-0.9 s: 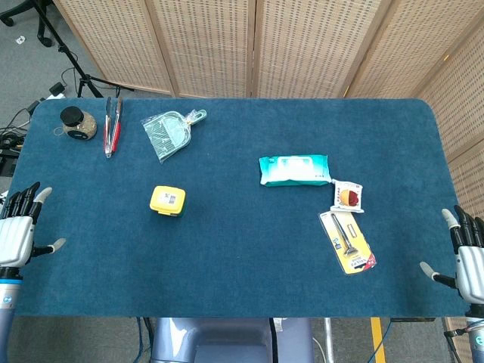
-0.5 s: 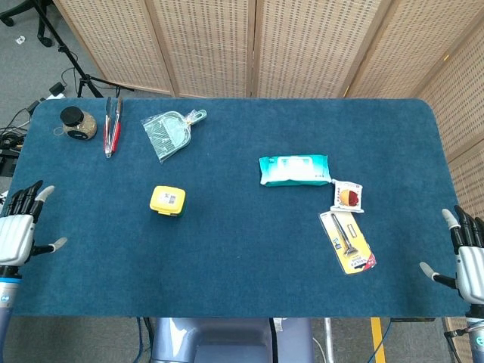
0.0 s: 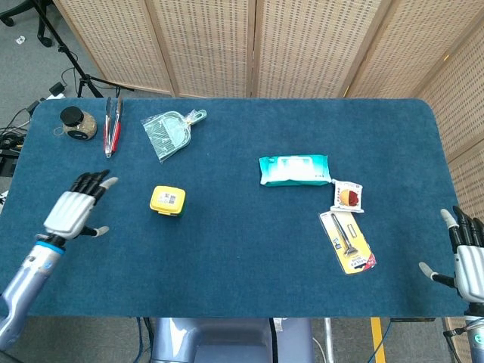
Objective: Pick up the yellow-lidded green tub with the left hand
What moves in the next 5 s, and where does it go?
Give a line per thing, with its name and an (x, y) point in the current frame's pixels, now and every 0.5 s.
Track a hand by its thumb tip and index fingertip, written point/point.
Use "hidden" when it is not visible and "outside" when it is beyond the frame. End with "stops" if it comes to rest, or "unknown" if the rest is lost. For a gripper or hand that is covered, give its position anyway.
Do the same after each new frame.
yellow-lidded green tub: (168, 201) (168, 201) (166, 204) (127, 204) (96, 214) (98, 218) (99, 220) (99, 220) (100, 220) (116, 217) (123, 215)
left robot hand: (107, 228)/(117, 178) (160, 221)/(177, 177) (166, 219)/(177, 186) (127, 221)/(137, 185) (95, 231)/(104, 196) (100, 239)/(111, 196) (106, 242)/(118, 198) (110, 238)/(120, 202) (109, 235)/(115, 208) (126, 229)/(123, 207) (134, 226)/(123, 205)

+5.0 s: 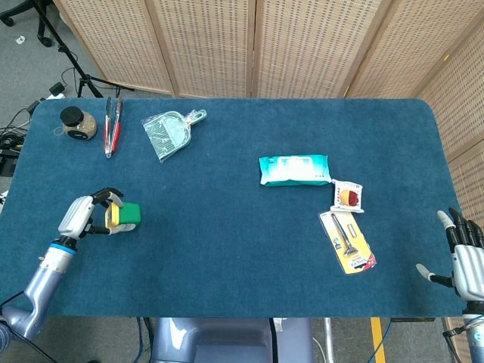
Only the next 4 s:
yellow-lidded green tub: (123, 215) (115, 217) (113, 217) (113, 217) (113, 217) (116, 217) (129, 213) (143, 212) (146, 217)
left robot hand: (134, 226)/(123, 205) (116, 235)/(114, 190) (117, 234)/(124, 186) (129, 239)/(140, 194) (126, 236)/(137, 198) (127, 233)/(134, 205) (140, 225)/(139, 205) (154, 220)/(142, 203) (157, 224)/(145, 205)

